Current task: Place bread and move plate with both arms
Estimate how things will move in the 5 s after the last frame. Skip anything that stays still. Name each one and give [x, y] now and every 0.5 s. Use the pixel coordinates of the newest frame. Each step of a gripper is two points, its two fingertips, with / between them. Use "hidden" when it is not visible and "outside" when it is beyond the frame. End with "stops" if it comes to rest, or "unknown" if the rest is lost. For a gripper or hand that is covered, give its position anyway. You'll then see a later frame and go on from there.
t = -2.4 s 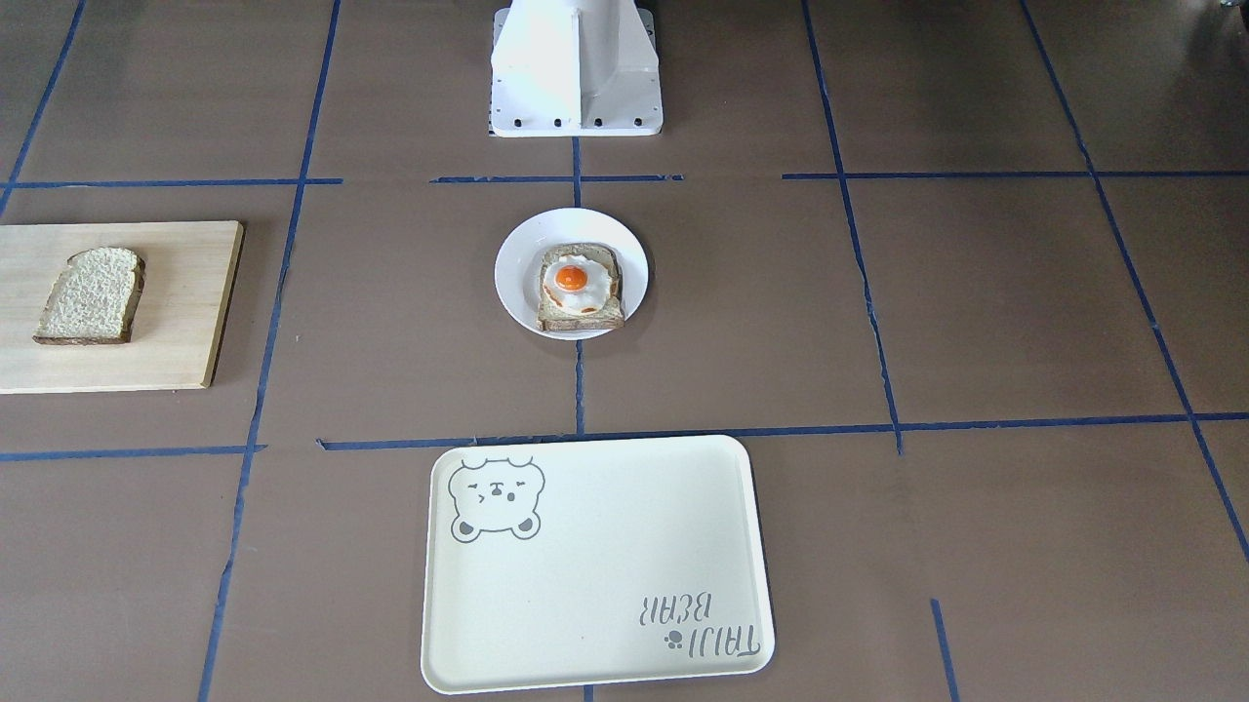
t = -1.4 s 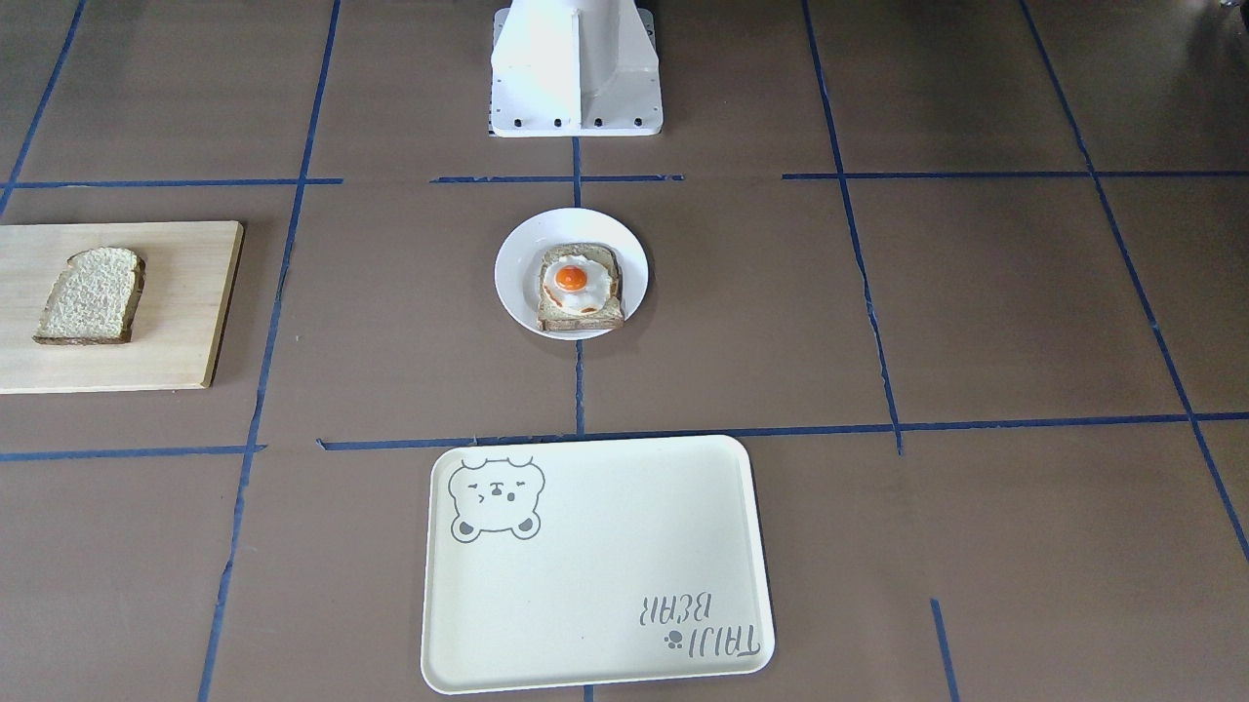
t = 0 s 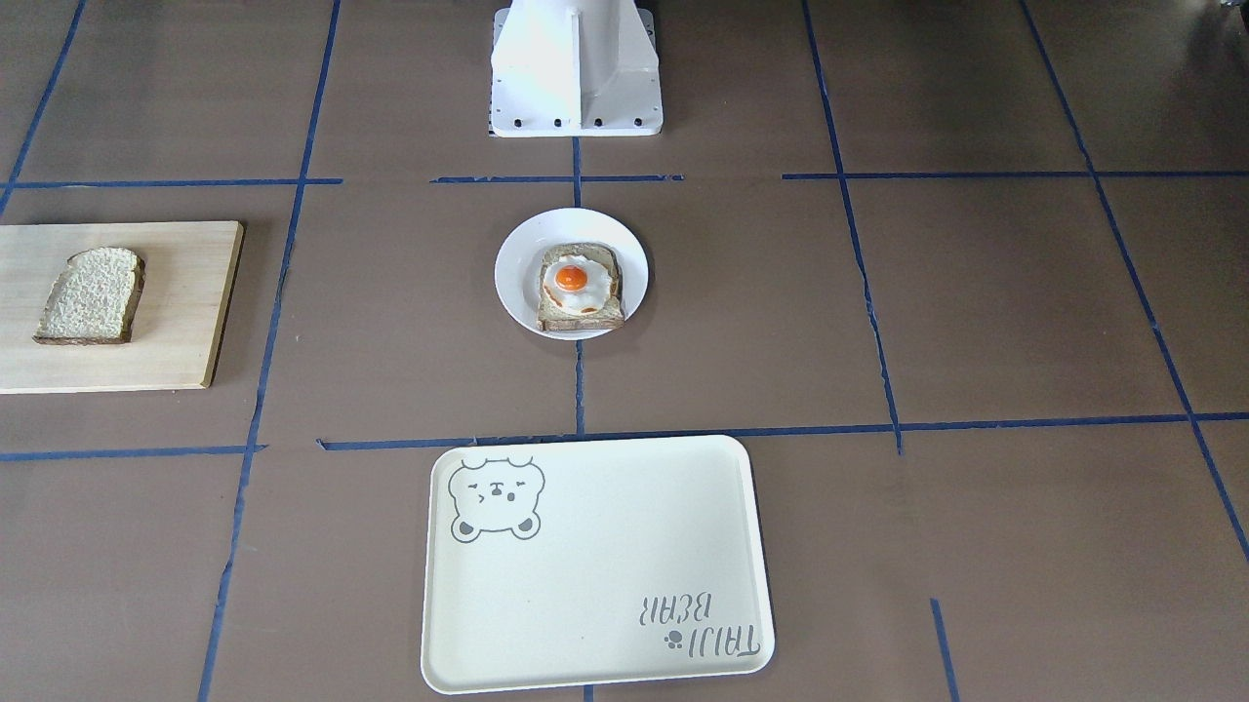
plain bread slice: [92, 296] [92, 296] [92, 296] [92, 296] [88, 296] [83, 295] [80, 295] [88, 297] [166, 290] [309, 274] [452, 258]
robot's left gripper: outside outside outside/[1245, 280] [1236, 311]/[1175, 310] [1192, 319]/[1133, 317] [1186, 319]/[1128, 317] [1185, 321]/[1127, 319] [1184, 323]/[1126, 321] [1183, 323]/[1125, 321] [1178, 323]/[1120, 321] [1163, 322]/[1105, 320]
robot's right gripper: outside [12, 326]/outside [69, 315]/[5, 319] [70, 301]/[10, 302] [78, 296]/[27, 297] [72, 298]/[35, 299] [61, 300]/[49, 300] [61, 299]/[56, 300] [75, 284]/[71, 285] [151, 285]/[147, 286] [406, 256]/[402, 257]

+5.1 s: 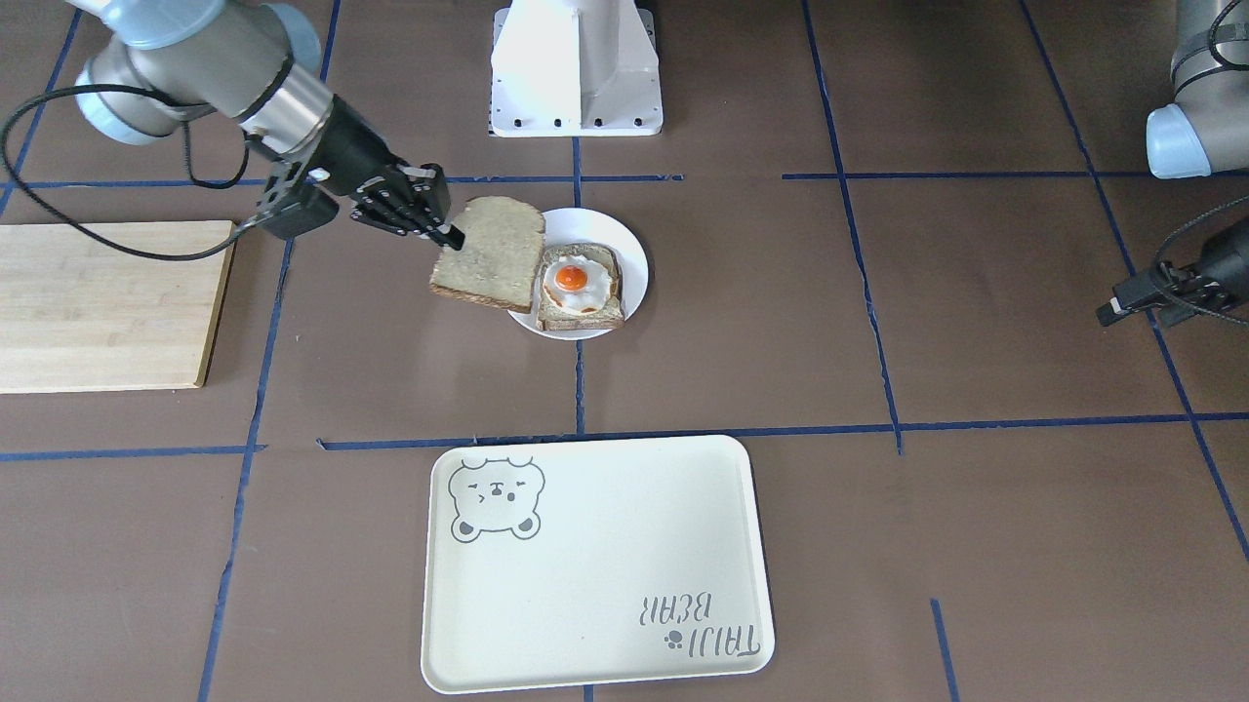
plain bread slice: [488, 253] [522, 256] [555, 258] [573, 260] stops
robot's left gripper: [1157, 322]/[1100, 319] [1149, 321]/[1092, 319] [1147, 321]/[1090, 319] [1146, 321]/[1089, 319] [1093, 328]/[1034, 321] [947, 311]/[893, 302] [807, 297]/[760, 291] [721, 266]/[687, 258] [660, 255]/[637, 250] [650, 259]/[630, 256] [640, 261]/[621, 258]
robot's right gripper: [458, 244]/[454, 245] [548, 233]/[544, 234] [547, 248]/[544, 249] [551, 253]/[538, 257] [527, 261]/[475, 273] [433, 293]/[362, 302] [309, 282]/[222, 293] [217, 277]/[125, 291] [190, 278]/[97, 292] stops

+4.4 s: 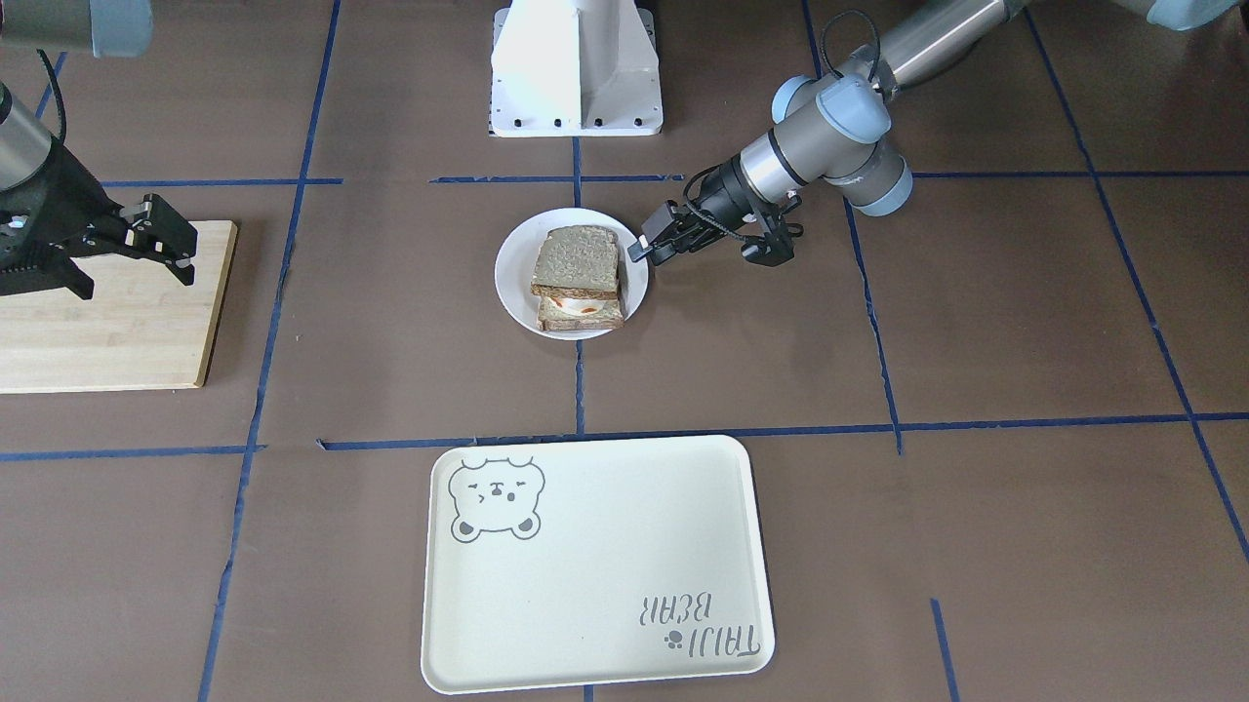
plain bread slice: [576, 261] [573, 261] [569, 261] [564, 265] [561, 277] [563, 300] [565, 334] [571, 411] [580, 476] [591, 529] [602, 563]
white round plate: [572, 273] [572, 273] [571, 273] [566, 275] [563, 285] [564, 305] [567, 336] [572, 412] [582, 474] [596, 522] [609, 555]
bread slice with fried egg: [580, 287] [580, 287] [579, 287] [573, 290] [571, 301] [575, 323] [580, 355] [592, 430] [604, 491] [616, 538] [625, 571]
robot's left gripper: [651, 258]/[631, 255] [641, 261]/[621, 258] [634, 262]/[617, 260] [626, 264]/[613, 262] [615, 255]/[612, 254] [616, 261]/[615, 260] [618, 292]/[617, 292] [623, 360]/[622, 360] [615, 446]/[614, 447] [629, 485]/[628, 486] [677, 481]/[664, 494]
robot's right gripper: [190, 278]/[97, 292] [189, 278]/[96, 292] [188, 279]/[95, 293] [187, 279]/[94, 293] [180, 280]/[87, 293] [125, 280]/[29, 293] [26, 280]/outside outside outside outside outside

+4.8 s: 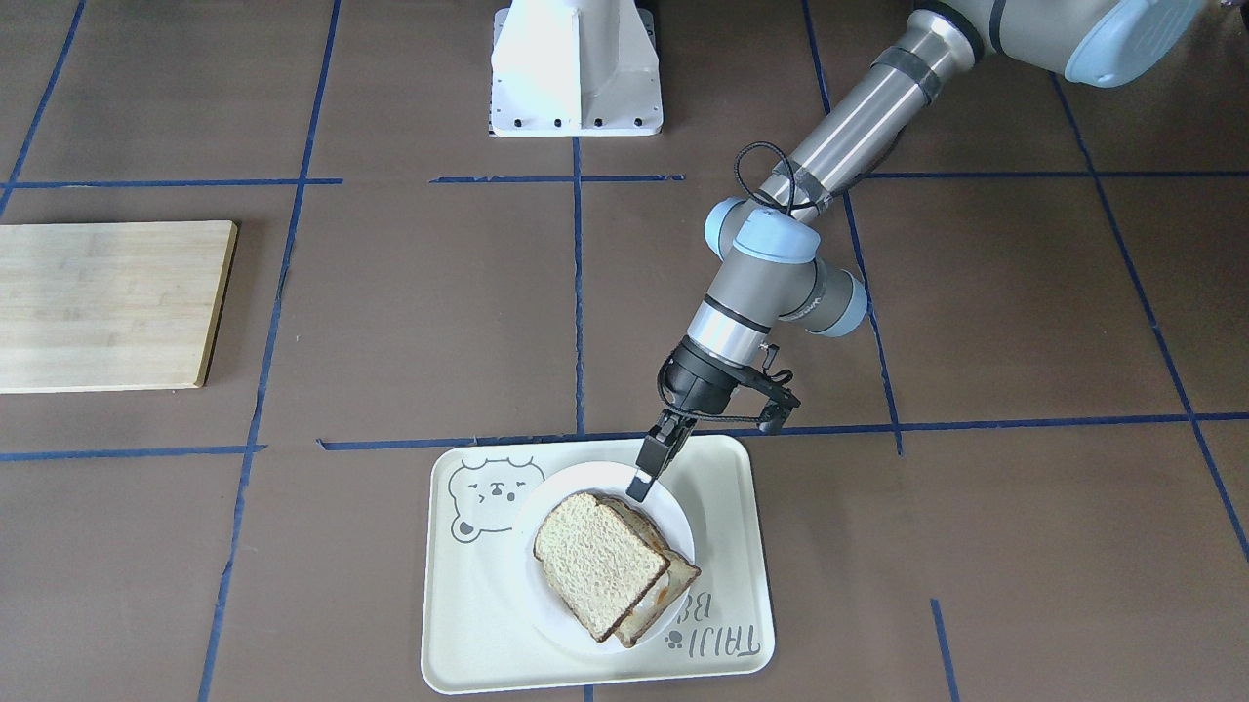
robot's left gripper: [648, 488]/[640, 495] [751, 427]/[716, 452] [871, 353]/[811, 369] [1050, 322]/[976, 331] outside/[1173, 309] outside outside outside outside stops

